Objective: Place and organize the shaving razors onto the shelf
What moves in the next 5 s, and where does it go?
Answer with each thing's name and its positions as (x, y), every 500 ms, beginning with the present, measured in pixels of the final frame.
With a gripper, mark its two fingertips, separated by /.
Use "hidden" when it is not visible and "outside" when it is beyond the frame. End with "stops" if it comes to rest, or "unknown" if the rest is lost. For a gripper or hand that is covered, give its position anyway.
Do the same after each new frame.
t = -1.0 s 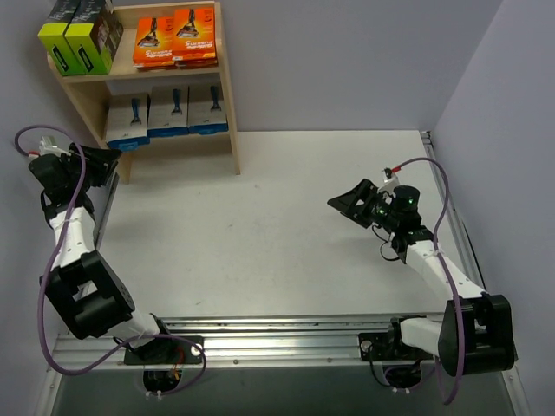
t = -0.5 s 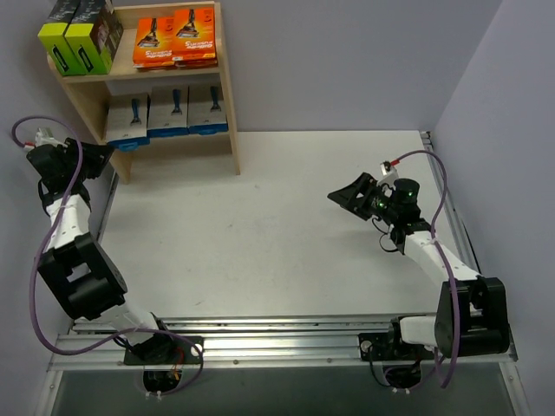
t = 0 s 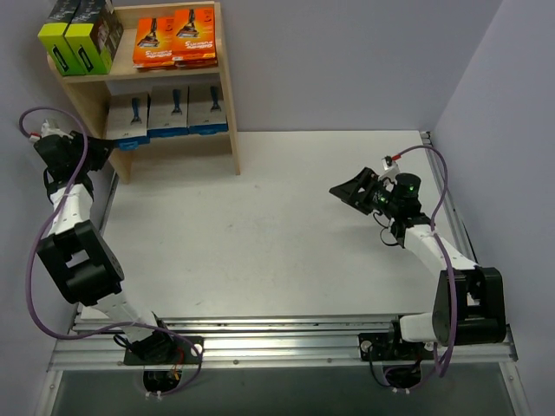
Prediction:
robot's left gripper: (111, 145)/(113, 141) (114, 141)/(115, 139) (117, 139)/(118, 137) (117, 140)/(119, 136) (106, 147)/(110, 139) (132, 169)/(156, 157) (103, 206)/(137, 193) (99, 218)/(133, 203) (106, 215)/(141, 203) stops
robot's right gripper: (332, 190)/(342, 197) (332, 188)/(343, 196) (332, 188)/(343, 196) (332, 189)/(342, 197) (332, 191)/(346, 200) (329, 169)/(351, 177) (285, 177)/(313, 168) (276, 170)/(306, 159) (282, 164)/(314, 157) stops

